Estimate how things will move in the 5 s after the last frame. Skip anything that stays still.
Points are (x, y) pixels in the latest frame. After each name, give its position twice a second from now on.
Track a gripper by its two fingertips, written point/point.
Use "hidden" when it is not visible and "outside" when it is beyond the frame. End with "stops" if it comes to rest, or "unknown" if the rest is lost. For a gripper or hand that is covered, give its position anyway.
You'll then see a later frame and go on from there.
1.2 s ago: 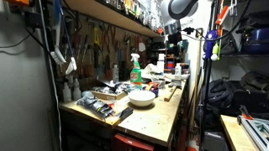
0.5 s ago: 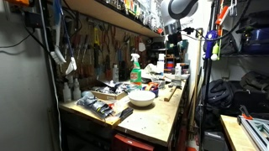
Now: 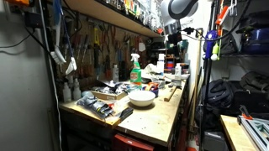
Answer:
green spray bottle: (136, 73) (136, 73) (136, 73) (136, 73) (136, 73) (136, 73) (136, 73) (136, 73) (136, 73) (139, 68) (150, 58)
gripper: (180, 59)/(179, 63) (180, 59)/(179, 63) (175, 59)/(172, 62) (158, 54)/(151, 53) (150, 52)/(143, 51) (144, 57)/(136, 55) (141, 62)/(132, 62) (140, 66)/(132, 67) (137, 68)/(133, 68) (140, 63)/(136, 63) (152, 53)/(148, 52)

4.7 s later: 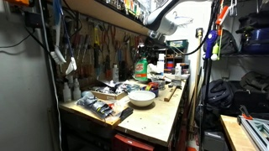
green spray bottle: (141, 65) (154, 55) (159, 48) (148, 51) (156, 60) (151, 64) (146, 69) (143, 75) (142, 82) (142, 90) (142, 95)
gripper: (144, 60)/(140, 59) (157, 50)/(154, 48) (162, 43)/(160, 41) (149, 42)/(147, 38) (151, 49)/(152, 45) (151, 53)/(154, 50) (144, 56)/(149, 55) (141, 62)/(147, 63) (143, 74)/(148, 76) (140, 76)/(145, 79) (137, 75)/(145, 79)

